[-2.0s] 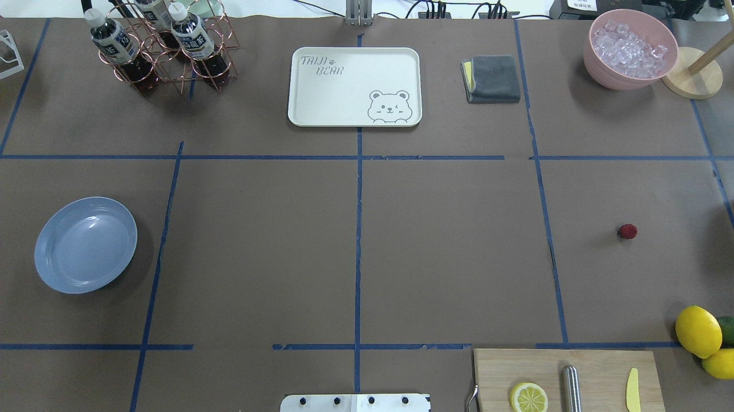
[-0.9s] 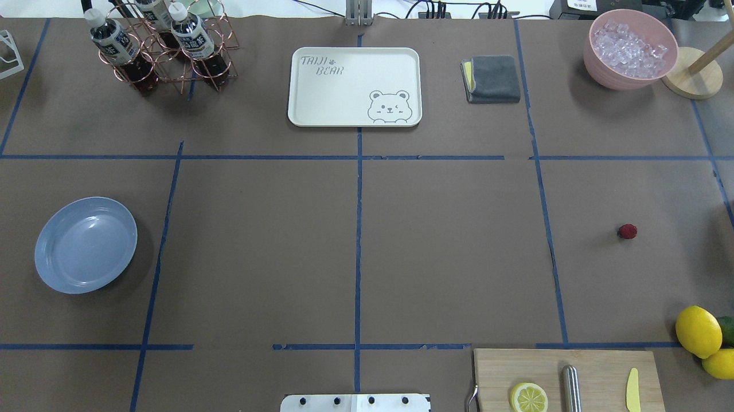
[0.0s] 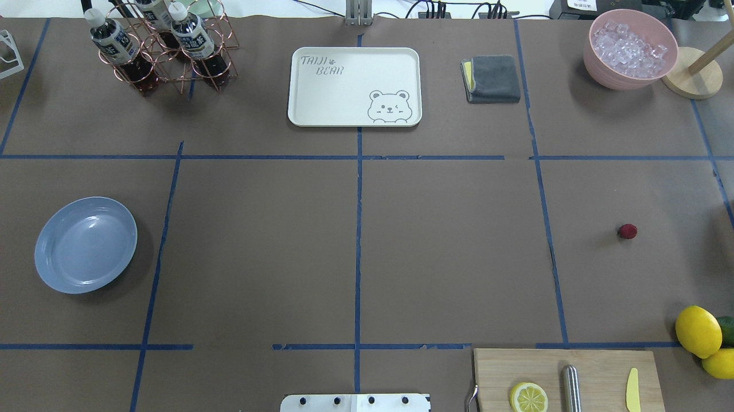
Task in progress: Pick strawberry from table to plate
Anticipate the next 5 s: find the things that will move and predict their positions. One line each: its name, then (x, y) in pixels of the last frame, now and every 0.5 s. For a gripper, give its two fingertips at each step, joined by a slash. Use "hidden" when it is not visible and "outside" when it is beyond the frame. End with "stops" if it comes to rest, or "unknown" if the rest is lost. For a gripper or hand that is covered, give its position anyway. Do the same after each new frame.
blue plate: (86, 245) (86, 245) (86, 245) (86, 245) (86, 245) (88, 245) (105, 236) (167, 206) (276, 177) (341, 212) (356, 235)
robot's left gripper: outside outside outside/(16, 177) (12, 207)/(42, 214) (37, 233)/(57, 236) (40, 236)/(57, 238) (55, 234)/(56, 234) (116, 192)/(117, 192) (229, 171)/(231, 171) (296, 213)/(298, 213) (309, 231)/(310, 231)

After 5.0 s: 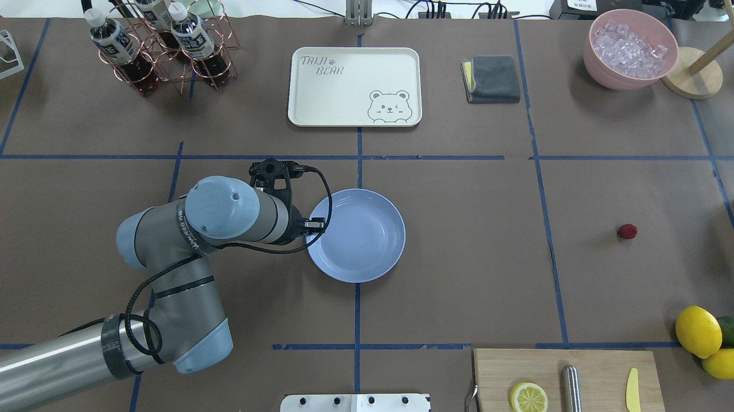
robot's left gripper: (309, 230)/(310, 230) (310, 233)/(313, 233) (298, 229)/(320, 229) (202, 149)/(244, 161) outside/(41, 90) outside outside outside stops
robot's right gripper: outside outside outside outside outside (707, 134)/outside (690, 139)/(729, 122) (680, 144)/(721, 130) (652, 165)/(693, 154) (628, 201)/(668, 189) (616, 217)/(654, 205)

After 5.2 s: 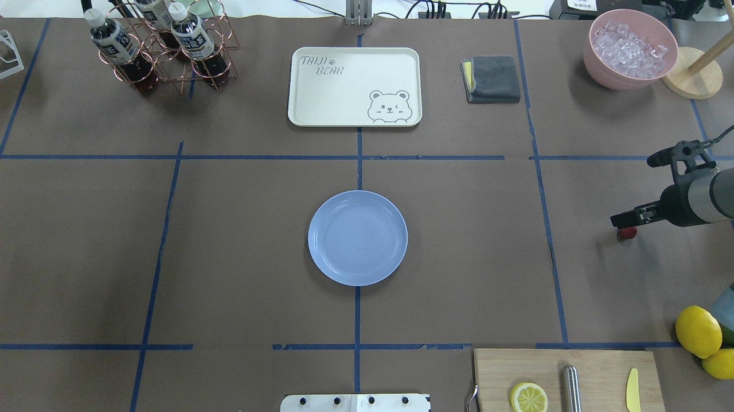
red strawberry: (627, 231) hidden hidden hidden hidden (540, 201) (446, 188) hidden hidden hidden hidden
robot's right gripper: (610, 222)/(647, 211) (607, 230)/(643, 218) (606, 235)/(638, 224) (609, 235)/(631, 227) (603, 229)/(616, 224) (529, 194)/(543, 191) (435, 188)/(450, 187) (365, 205)/(380, 205) (346, 227)/(361, 227) (351, 231)/(366, 231) (343, 231)/(368, 230)

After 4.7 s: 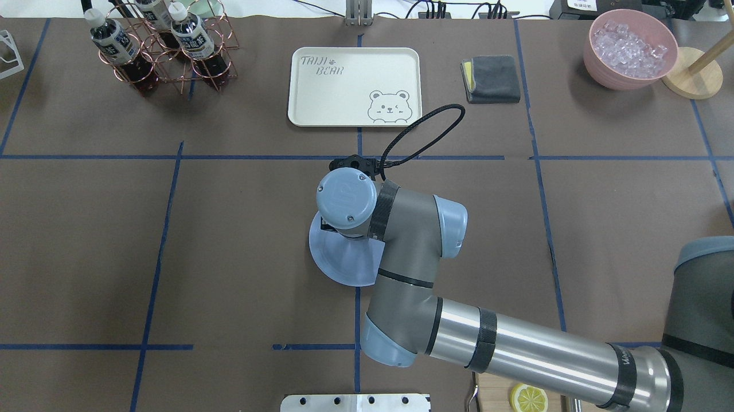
robot's right gripper: (351, 231)/(366, 231) (336, 228)/(373, 227) (387, 177)/(432, 175) (539, 116)/(582, 103) outside outside stops

